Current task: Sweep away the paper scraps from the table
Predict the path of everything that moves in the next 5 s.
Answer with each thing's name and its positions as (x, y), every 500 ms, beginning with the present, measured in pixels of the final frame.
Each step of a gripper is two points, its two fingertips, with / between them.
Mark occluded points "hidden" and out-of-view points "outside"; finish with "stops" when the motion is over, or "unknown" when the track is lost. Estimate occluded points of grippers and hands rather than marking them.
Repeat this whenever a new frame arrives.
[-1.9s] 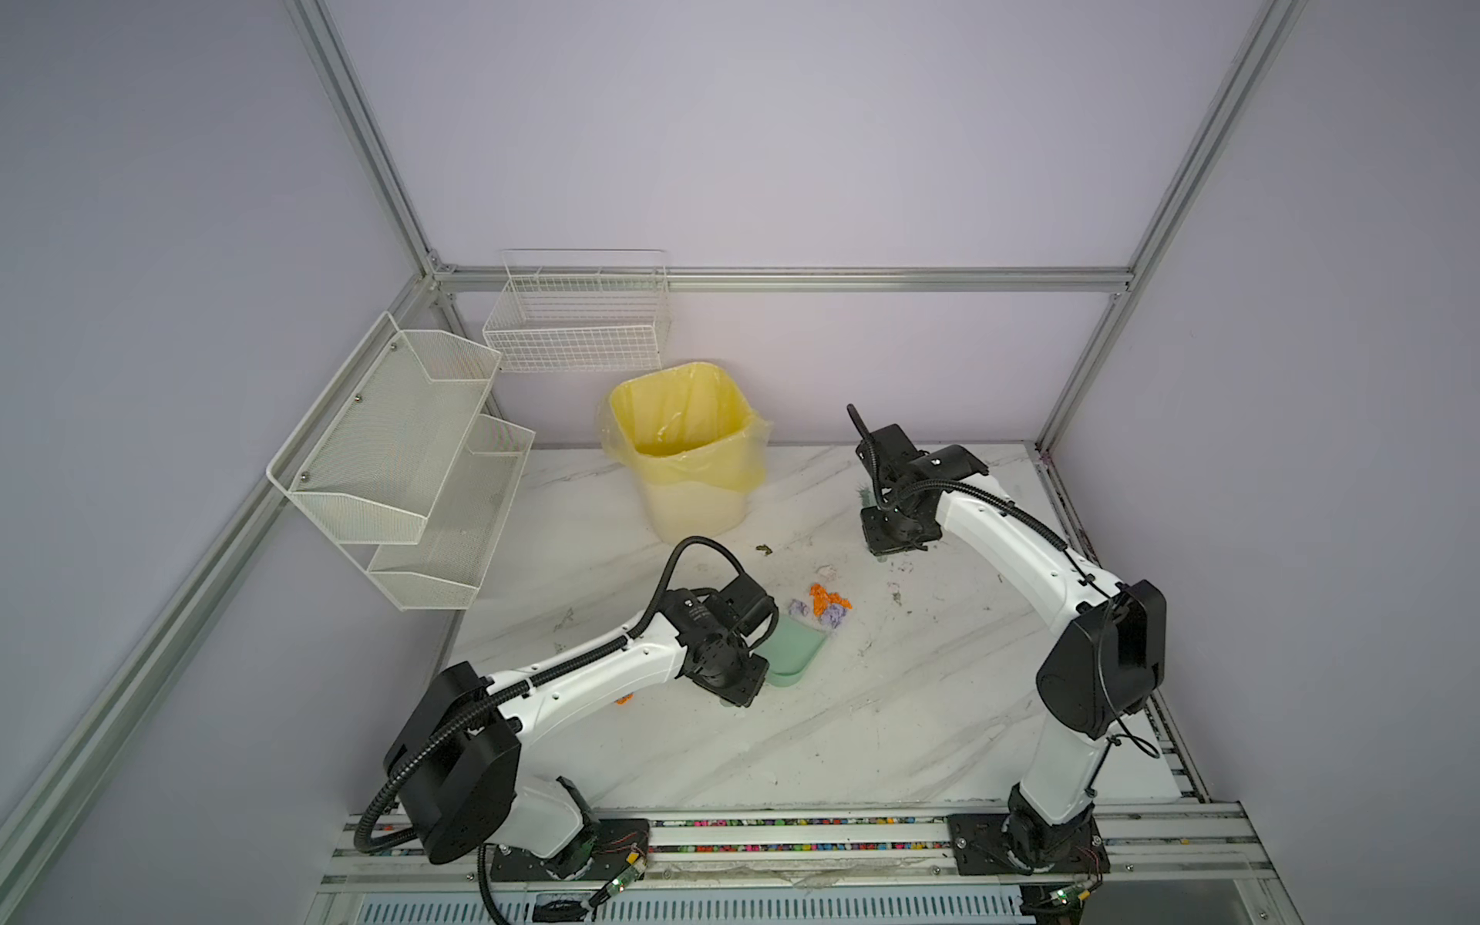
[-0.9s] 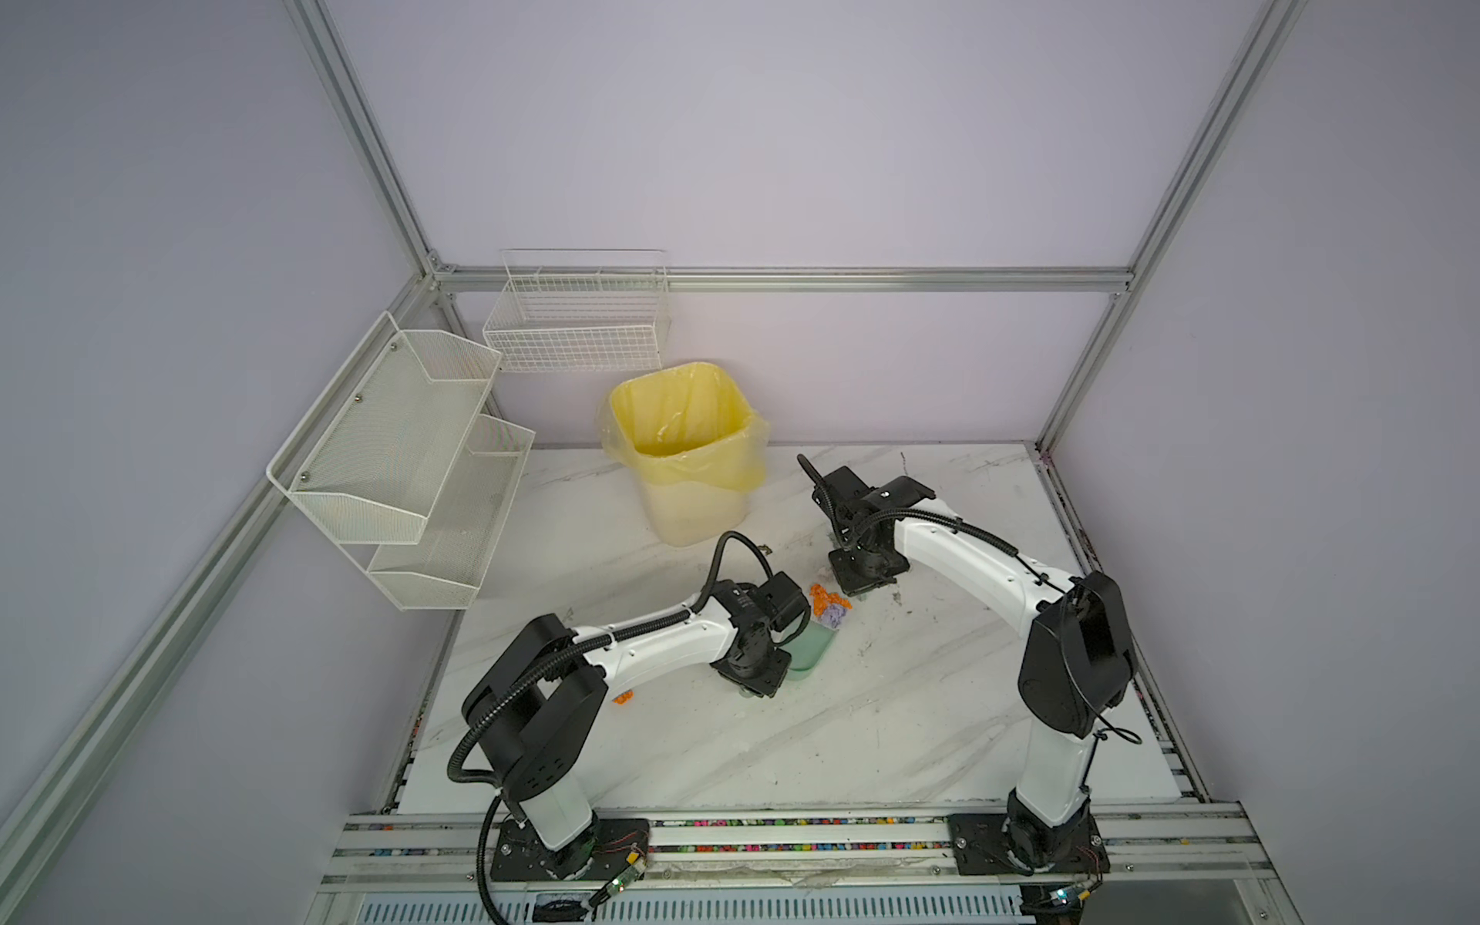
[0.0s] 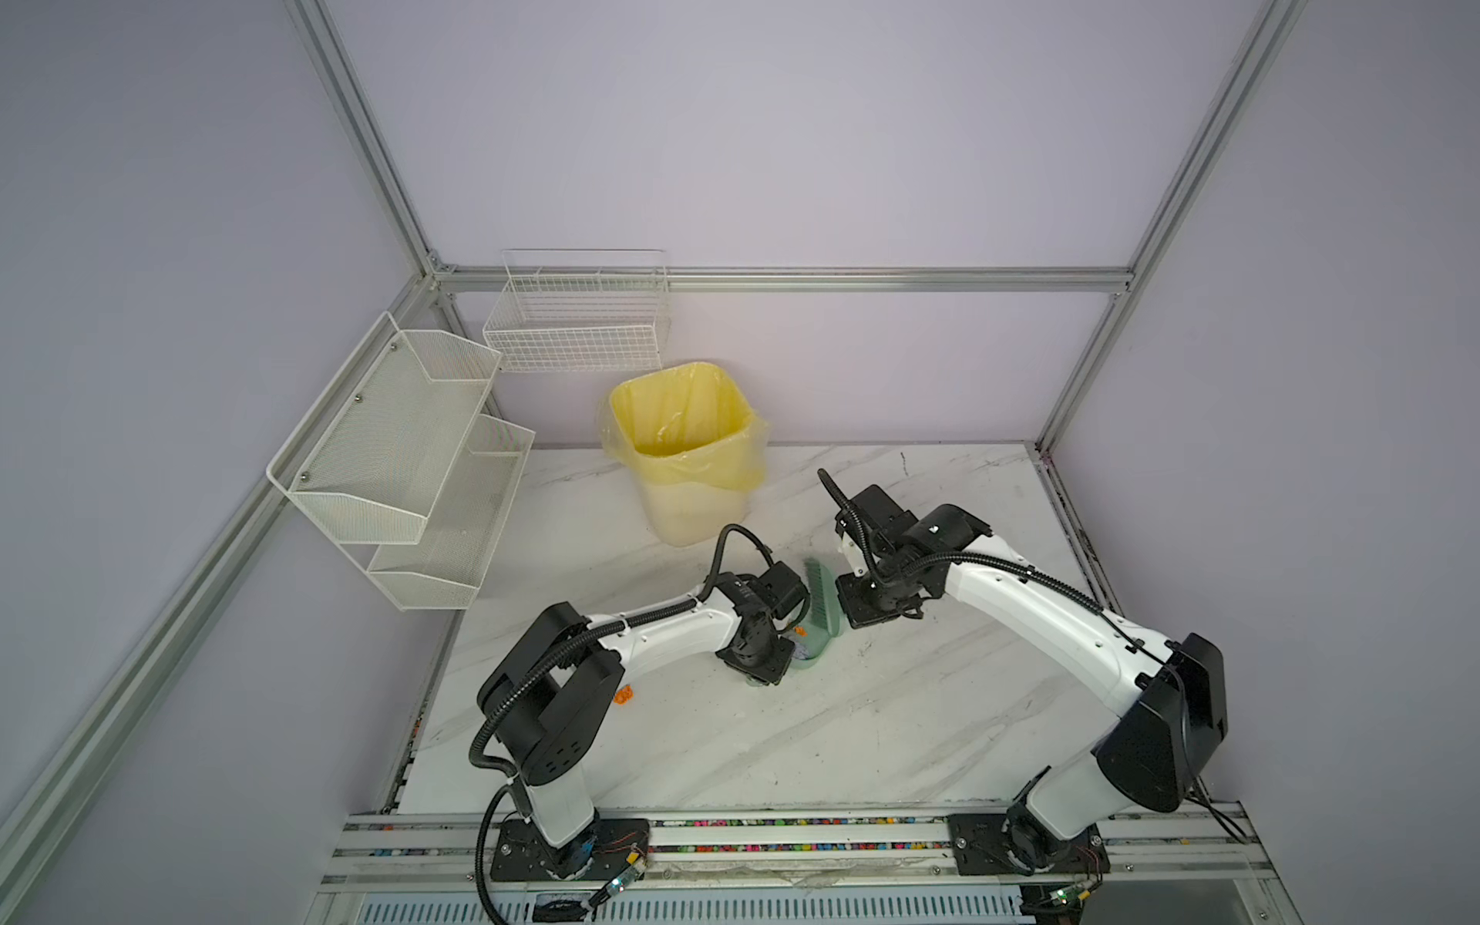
green dustpan: (800, 638) (802, 636) (800, 625) (800, 607) (800, 591) (808, 575) (819, 564) (839, 536) (860, 516) (853, 490) (814, 449)
green hand brush: (828, 597) (842, 567) (822, 573) (833, 561) (839, 516) (867, 477) (894, 507) (903, 517) stops
large orange paper scrap: (798, 631) (809, 617) (795, 610) hidden (809, 577) (802, 559) (810, 550) (823, 531) (844, 511) (837, 490) (800, 451)
purple paper scrap: (802, 645) (805, 643) (803, 635) (811, 617) (809, 603) (809, 591) (817, 580) (839, 554) (863, 532) (858, 509) (814, 465)
purple paper scrap: hidden hidden hidden hidden hidden hidden hidden hidden (835, 530) (828, 509) (793, 467)
robot's left gripper: (760, 669)/(772, 674) (762, 666)/(774, 671) (765, 659)/(777, 664) (773, 639)/(785, 643) (773, 628)/(785, 632) (771, 618)/(784, 622) (784, 615)/(797, 618) (807, 580)/(820, 583) (828, 564)/(841, 567) (826, 543)/(839, 545) (800, 502)/(812, 500)
robot's right gripper: (851, 615)/(856, 614) (862, 593)/(868, 592) (846, 598)/(852, 598) (858, 592)/(863, 592) (866, 553)/(871, 554) (892, 506)/(897, 507) (911, 543)/(916, 544) (914, 545)/(919, 546) (916, 557)/(921, 559) stops

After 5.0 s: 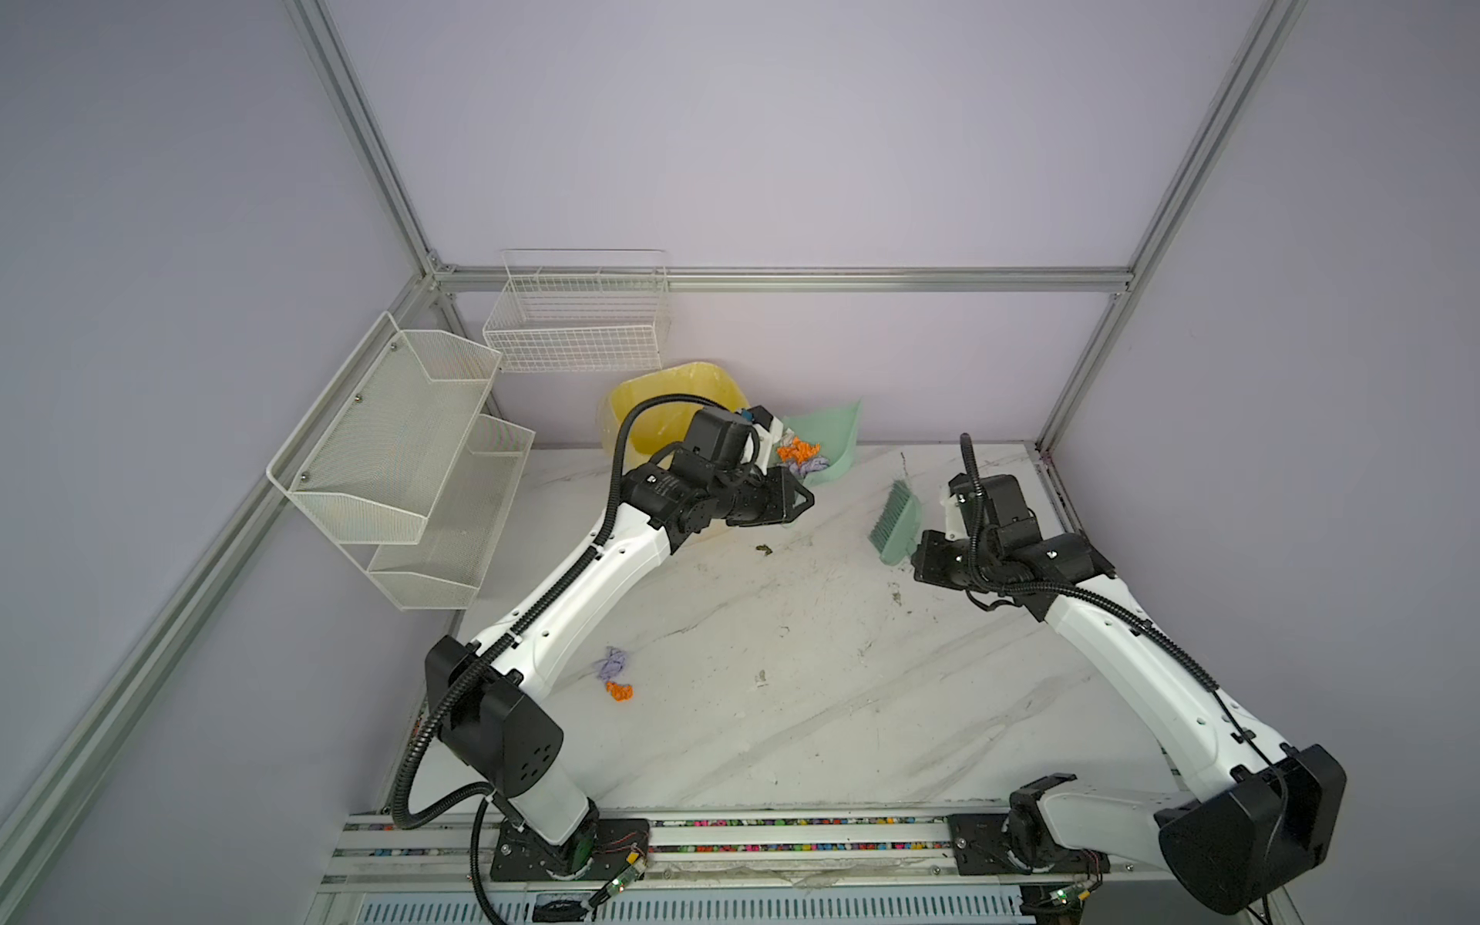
green dustpan: (814, 449) (767, 414) (719, 370) (703, 372) (671, 370) (671, 371) (680, 377) (680, 447) (668, 503) (655, 536) (636, 545)
green hand brush: (900, 527) (897, 527) (895, 530) (893, 530) (893, 530) (894, 527) (895, 525) (884, 518) (874, 532) (837, 552) (755, 594)
large orange paper scrap: (800, 451) (751, 418) (701, 375) hidden hidden hidden hidden hidden hidden hidden hidden
purple paper scrap: (814, 465) (761, 432) hidden hidden hidden hidden hidden hidden hidden hidden hidden
robot's left gripper: (800, 502)/(812, 500) (758, 465)/(768, 461) (721, 421)/(727, 413) (711, 423)/(710, 413) (690, 413)/(685, 403) (691, 417)/(685, 406) (694, 434)/(692, 425) (692, 506)/(699, 499) (677, 563)/(688, 558) (663, 590)/(674, 584) (646, 601)/(657, 594)
robot's right gripper: (914, 559)/(919, 560) (911, 560)/(916, 561) (908, 561)/(914, 562) (907, 561)/(912, 562) (907, 561)/(912, 562) (907, 561)/(912, 562) (909, 558)/(914, 559) (900, 546)/(905, 547) (896, 567)/(901, 568) (853, 596)/(857, 598) (779, 631)/(782, 632)

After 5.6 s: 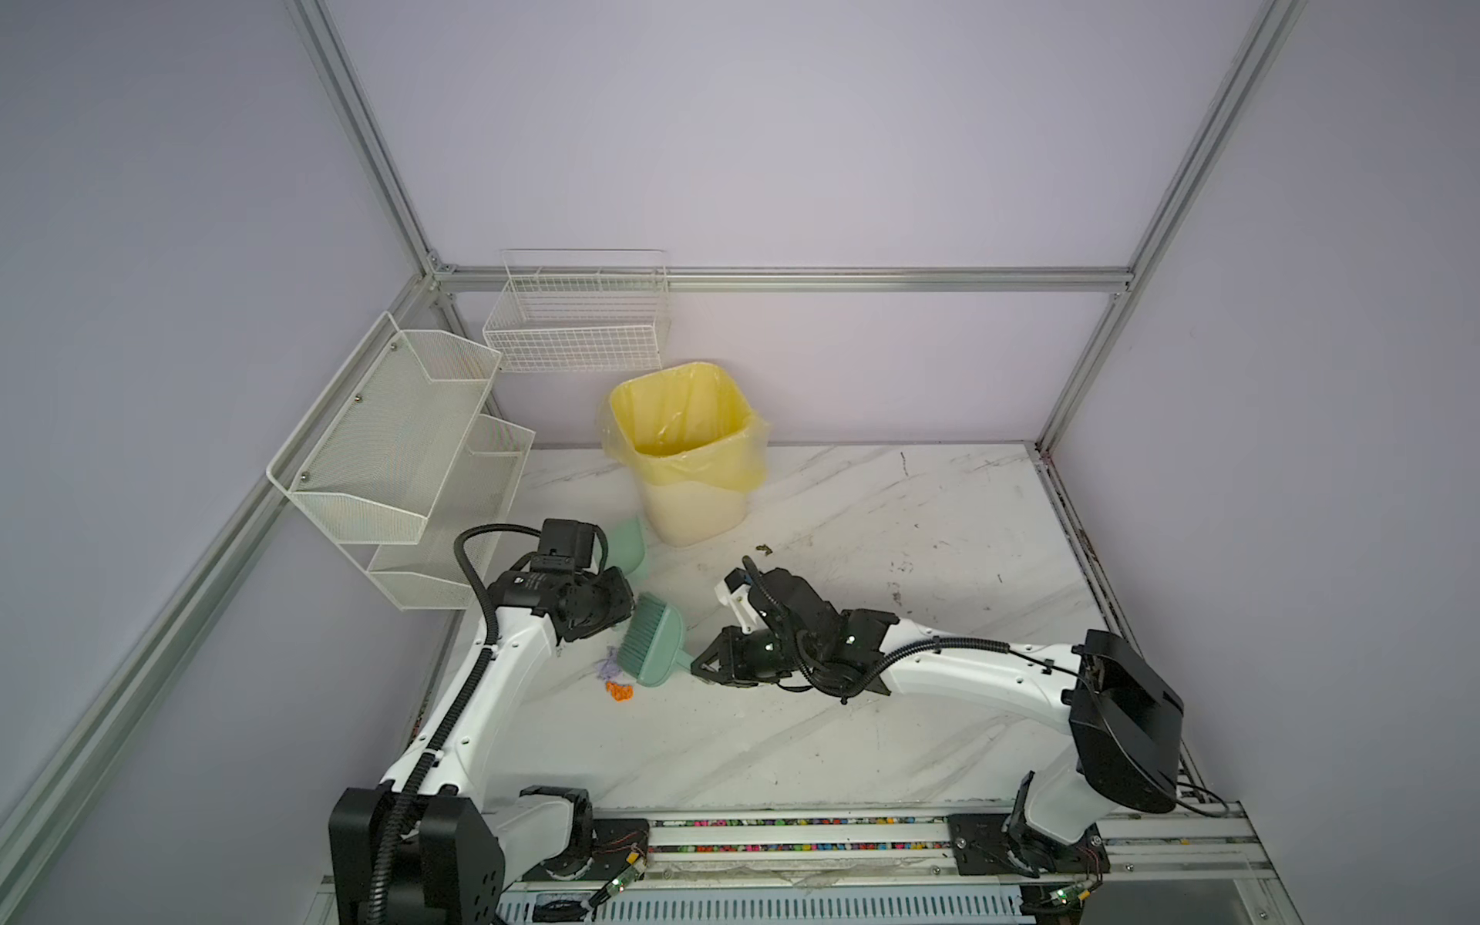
green dustpan: (613, 555) (607, 549) (630, 551) (679, 561) (733, 575) (752, 573) (768, 587) (791, 613) (812, 633) (829, 633) (837, 627)
green hand brush: (657, 645) (616, 678) (694, 650) (801, 596) (854, 552) (908, 518) (932, 506) hidden hidden hidden (869, 550)
small orange paper scrap: (617, 691) hidden hidden hidden hidden (874, 585) (874, 585) (874, 585) (874, 585) (871, 588) (865, 594)
purple paper scrap: (610, 668) hidden hidden hidden hidden (881, 567) (881, 567) (881, 567) (881, 567) (874, 569) (858, 576)
purple paper scrap: (615, 657) hidden hidden hidden hidden (837, 557) stops
robot's left gripper: (615, 610)/(628, 603) (606, 603)/(619, 597) (619, 606)/(631, 600) (693, 618)/(706, 614) (716, 626)/(729, 625) (722, 618)/(735, 621) (728, 628)/(741, 632) (758, 649)/(770, 655) (774, 655)/(786, 661) (793, 657)/(805, 663) (794, 653)/(806, 659)
robot's right gripper: (692, 671)/(697, 672) (640, 702)/(644, 702) (706, 671)/(711, 672) (855, 619)/(860, 620) (880, 571)/(885, 572) (926, 548)/(932, 549) (932, 552)/(937, 552) (935, 560)/(940, 559) (932, 562)/(938, 561) (908, 569)/(914, 568) (885, 585)/(891, 584)

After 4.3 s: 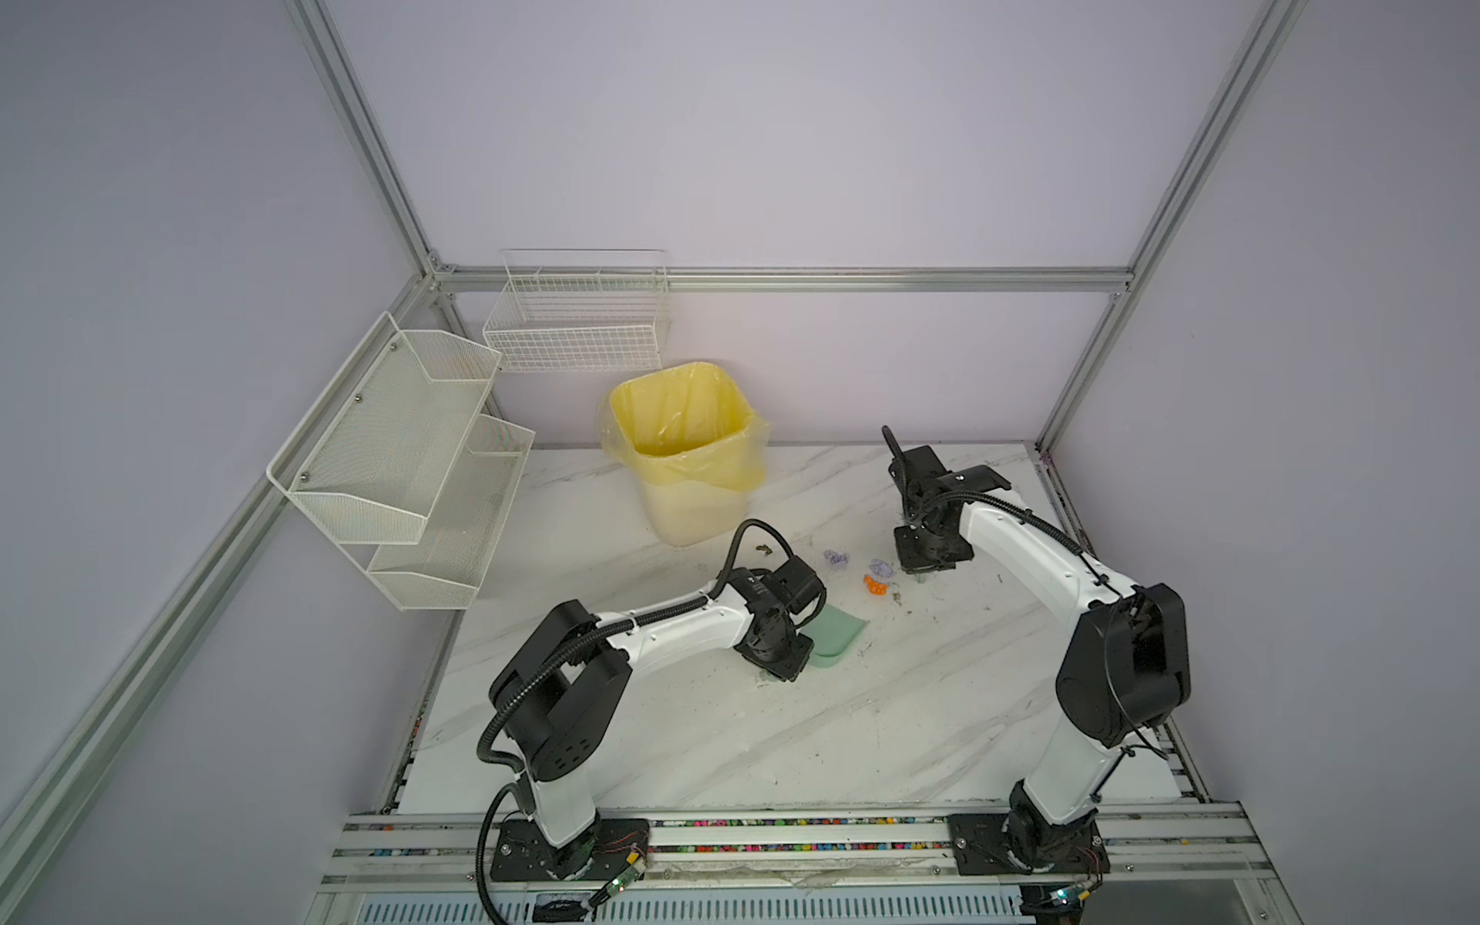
green dustpan: (826, 636) (834, 629) (836, 625) (829, 620) (820, 613) (811, 605) (807, 602) stops
green hand brush: hidden (869, 550) (857, 566) (851, 562) (852, 533) (849, 499) (838, 510) (816, 530) (806, 564) (814, 578) (822, 563)
robot's left gripper: (781, 663)/(793, 669) (793, 657)/(805, 664) (795, 651)/(806, 657) (791, 647)/(803, 653) (783, 639)/(795, 645) (771, 634)/(783, 639) (767, 630)/(779, 635) stops
robot's right gripper: (922, 564)/(928, 563) (891, 581)/(896, 579) (864, 596)/(869, 594) (869, 587)/(875, 585) (879, 533)/(884, 533) (863, 511)/(868, 511) (857, 536)/(862, 535) (835, 550)/(840, 549) (825, 582)/(830, 581) (833, 601)/(838, 600) (848, 588)/(853, 587)

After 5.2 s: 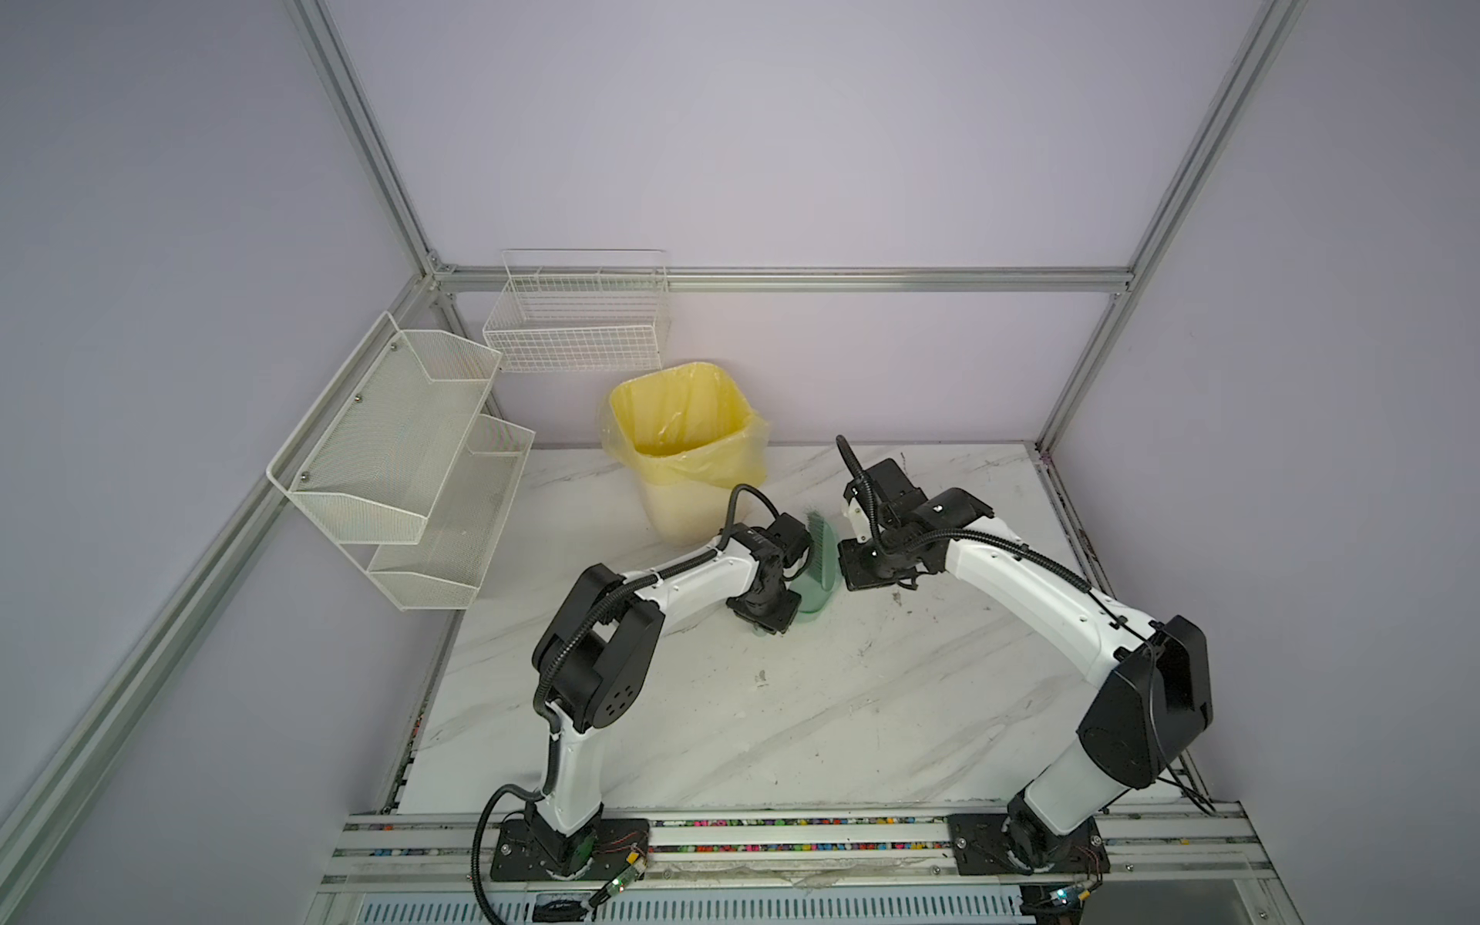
green dustpan: (800, 592) (805, 585) (806, 565) (805, 553) (797, 531) (785, 482) (748, 438) (698, 405) (672, 387) (645, 377) (636, 375)
green hand brush: (826, 555) (856, 511) (871, 502) (878, 509) (873, 524) (869, 533) (866, 534) stops
robot's left gripper: (766, 621)/(777, 626) (767, 611)/(778, 616) (769, 599)/(781, 603) (765, 589)/(777, 594) (760, 569)/(773, 575) (742, 530)/(756, 536) (704, 484)/(719, 490) (669, 459)/(684, 465) (639, 439)/(654, 445) (623, 427)/(636, 435) (605, 409)/(615, 419)
robot's right gripper: (848, 576)/(853, 575) (871, 540)/(876, 540) (889, 528)/(894, 529) (892, 538)/(897, 539) (887, 556)/(892, 558) stops

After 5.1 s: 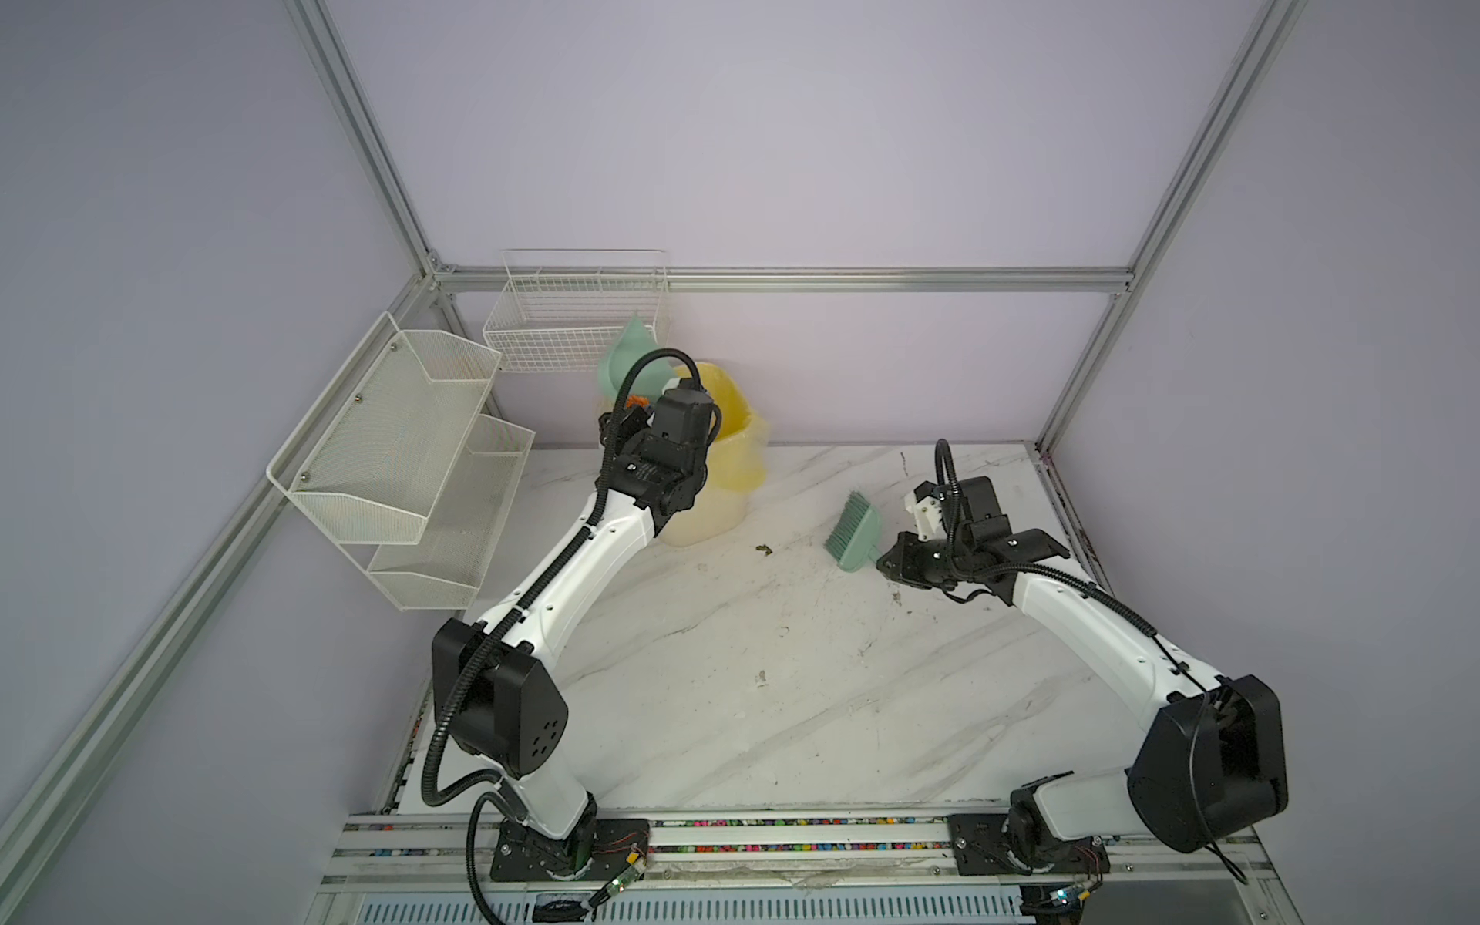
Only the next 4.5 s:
green dustpan: (634, 375) (640, 374) (643, 381) (647, 395) (660, 394) (673, 389) (676, 381) (665, 372) (675, 377) (692, 385)
robot's left gripper: (606, 416)/(616, 426) (609, 401)/(615, 411) (616, 416)/(621, 427) (620, 427)/(624, 439) (637, 440)/(643, 450) (645, 434)/(655, 443) (647, 414)/(651, 424) (640, 401)/(643, 412) (641, 413)/(651, 422) (664, 444)/(677, 451)

